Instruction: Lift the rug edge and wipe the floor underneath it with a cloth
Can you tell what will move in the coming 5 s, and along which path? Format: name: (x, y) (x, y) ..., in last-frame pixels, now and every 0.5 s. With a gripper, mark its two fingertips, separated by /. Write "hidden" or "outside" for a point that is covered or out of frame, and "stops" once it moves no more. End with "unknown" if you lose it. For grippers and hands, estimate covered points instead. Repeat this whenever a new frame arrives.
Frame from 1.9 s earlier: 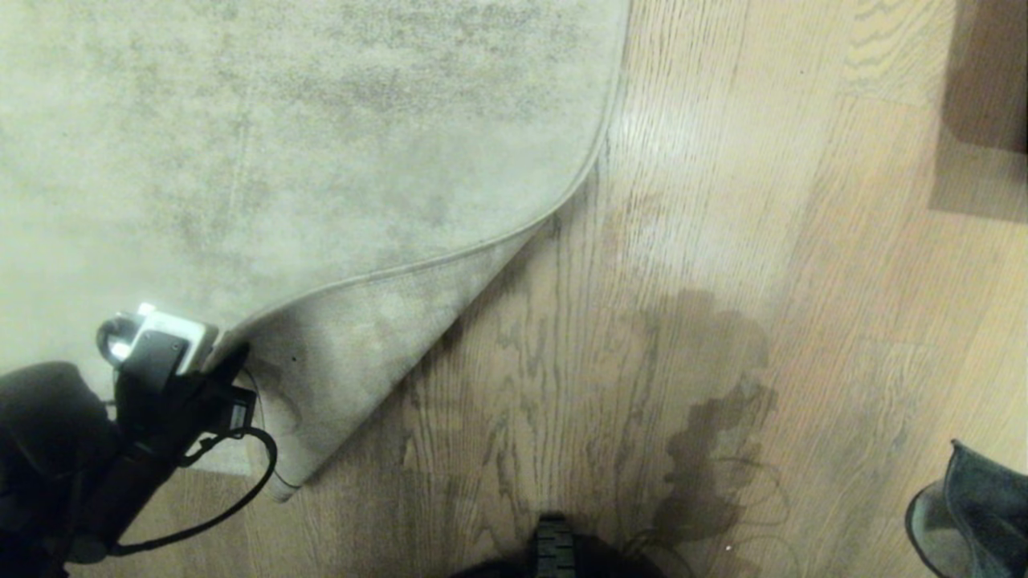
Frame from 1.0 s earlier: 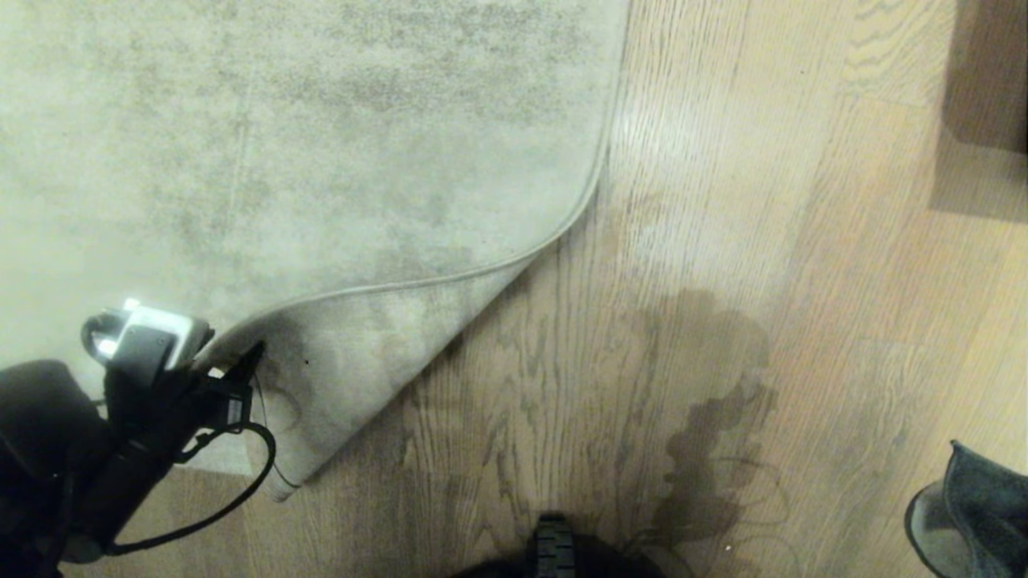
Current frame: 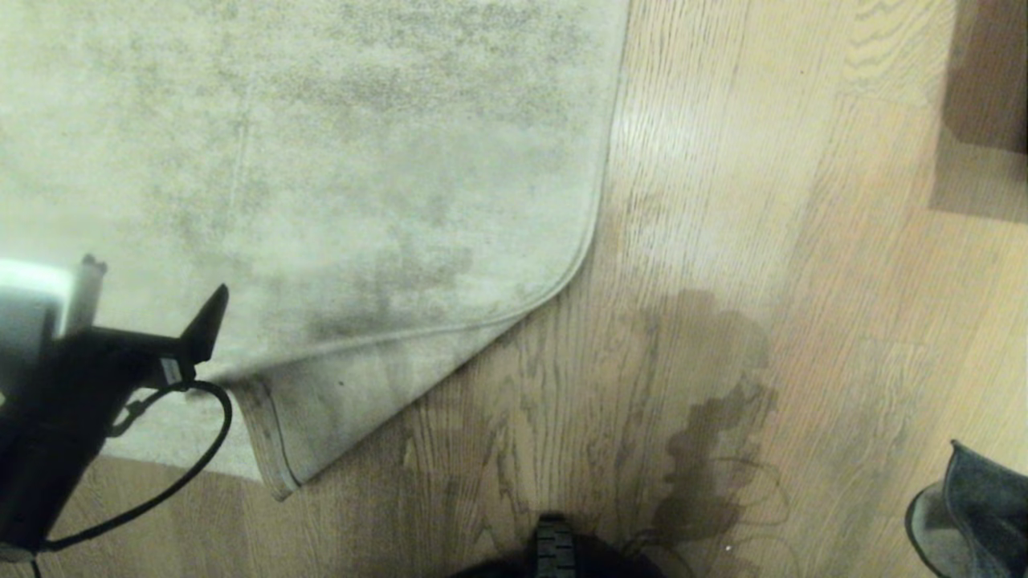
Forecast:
light grey rug: (276, 204) (292, 238) stops
robot's left gripper: (123, 276)/(235, 293) (107, 314)/(227, 331) (178, 340)/(279, 361) (279, 370)/(307, 378) (318, 379)/(321, 380) (367, 400)/(369, 401) (415, 447)/(417, 448) (431, 472)/(432, 474) (493, 486)/(494, 487) (492, 526)/(494, 527) (498, 509)/(499, 510)

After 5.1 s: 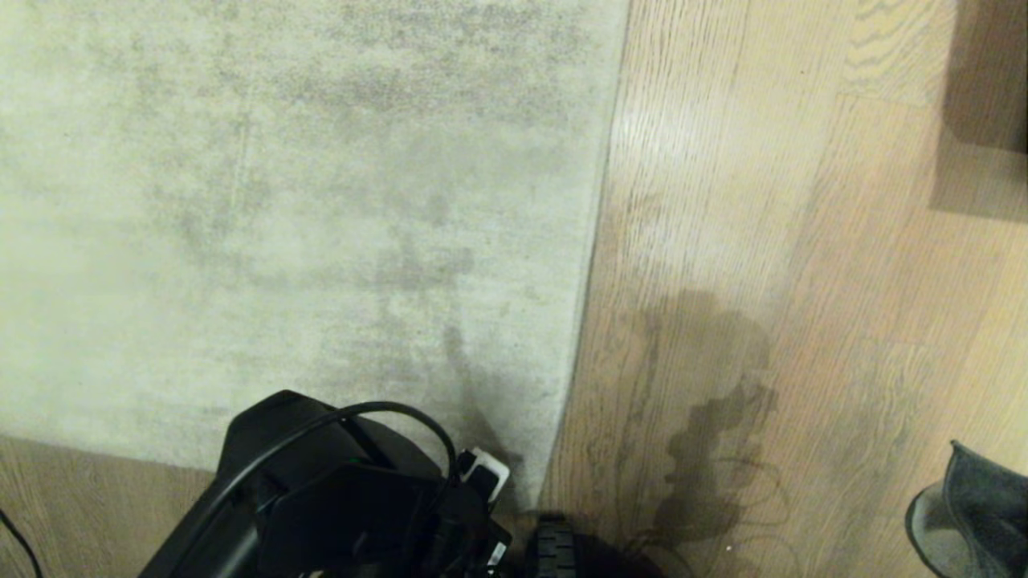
robot's left gripper: (495, 502)/(496, 503) (498, 486)/(500, 487) (510, 466)/(511, 466) (502, 461)/(503, 461) (501, 461)/(502, 461) (489, 476)/(491, 477) (498, 470)/(499, 471) (507, 453)/(508, 453) (499, 461)/(500, 462) (437, 448)/(439, 449) (307, 412)/(309, 412)

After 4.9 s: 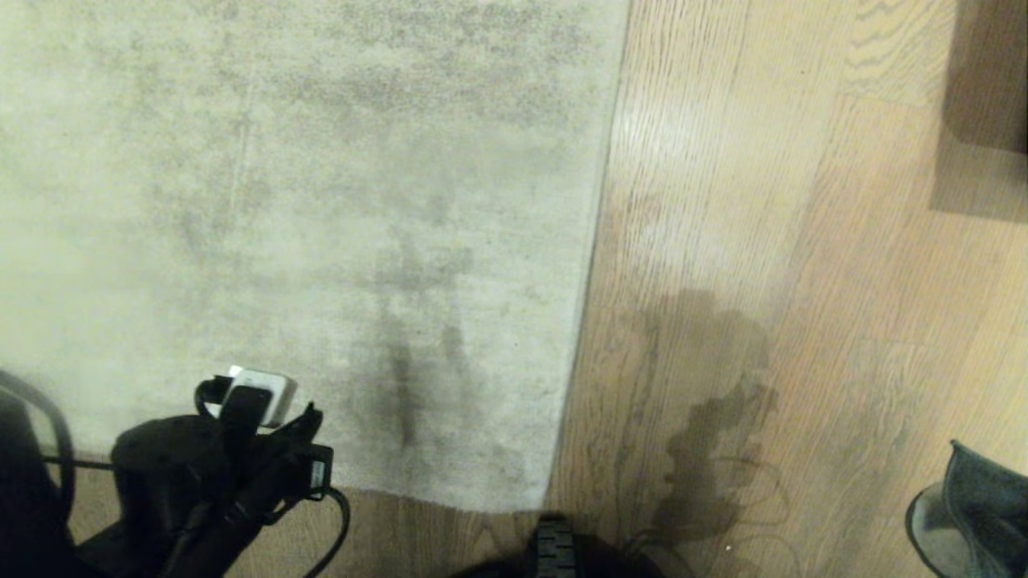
robot's left gripper: (322, 418)/(324, 419) (235, 377)/(237, 377) (156, 355)/(159, 355) (87, 447)/(90, 447) outside outside outside stops

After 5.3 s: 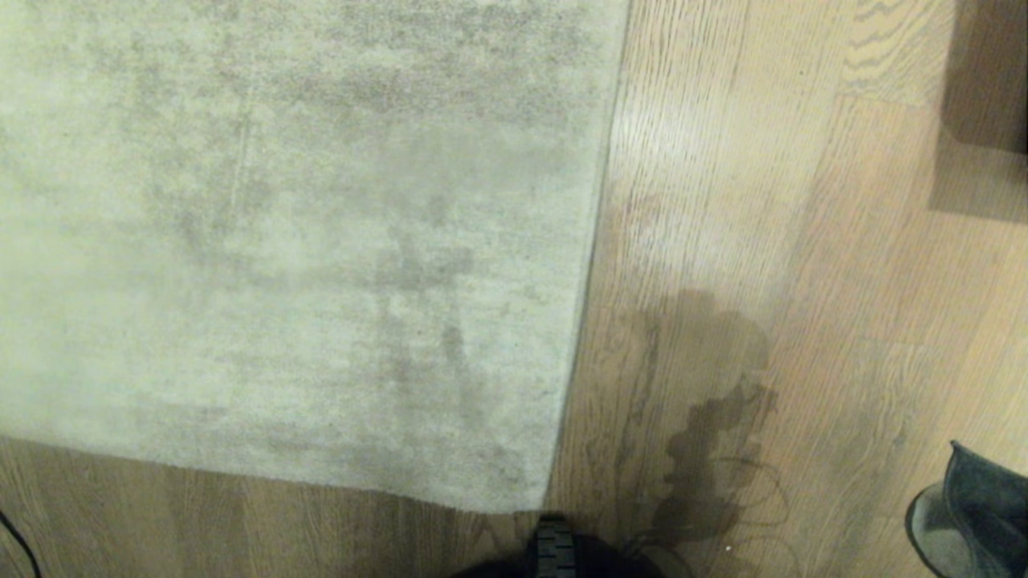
light grey rug: (292, 238) (292, 238) (292, 238) (292, 238) (293, 238) (285, 238) (257, 238) (246, 238) stops

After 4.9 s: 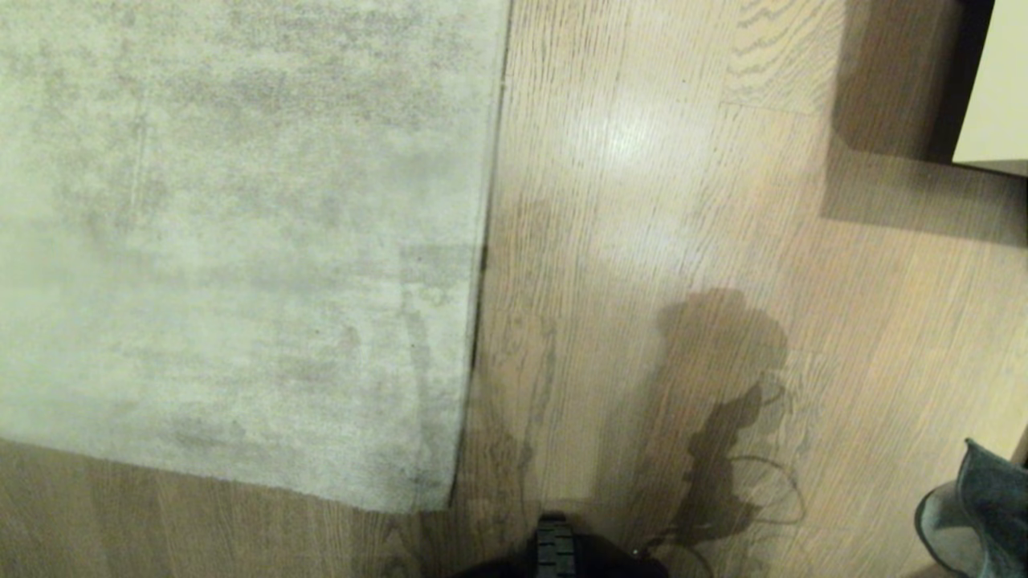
dark grey and white cloth: (981, 519) (982, 517) (986, 500) (991, 450) (997, 402) (997, 394) (990, 397) (965, 389) (899, 352) stops
robot's right gripper: outside outside outside outside outside outside outside outside (1010, 389)/outside (1004, 377)/outside (1010, 365)/outside

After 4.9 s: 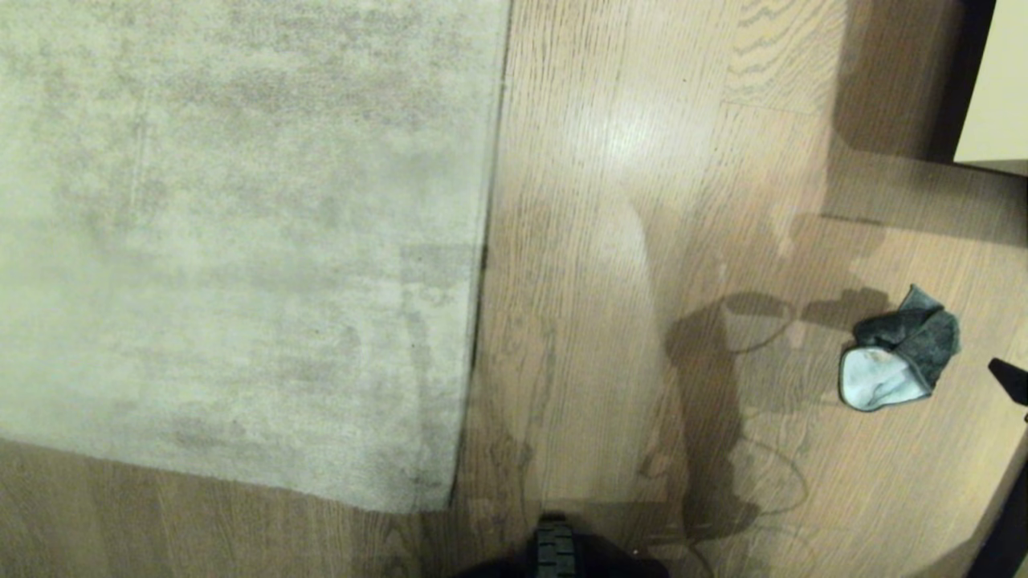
robot's right gripper: (1008, 366)/outside (1003, 371)/outside (996, 390)/outside (1017, 410)/outside outside outside outside outside outside outside outside

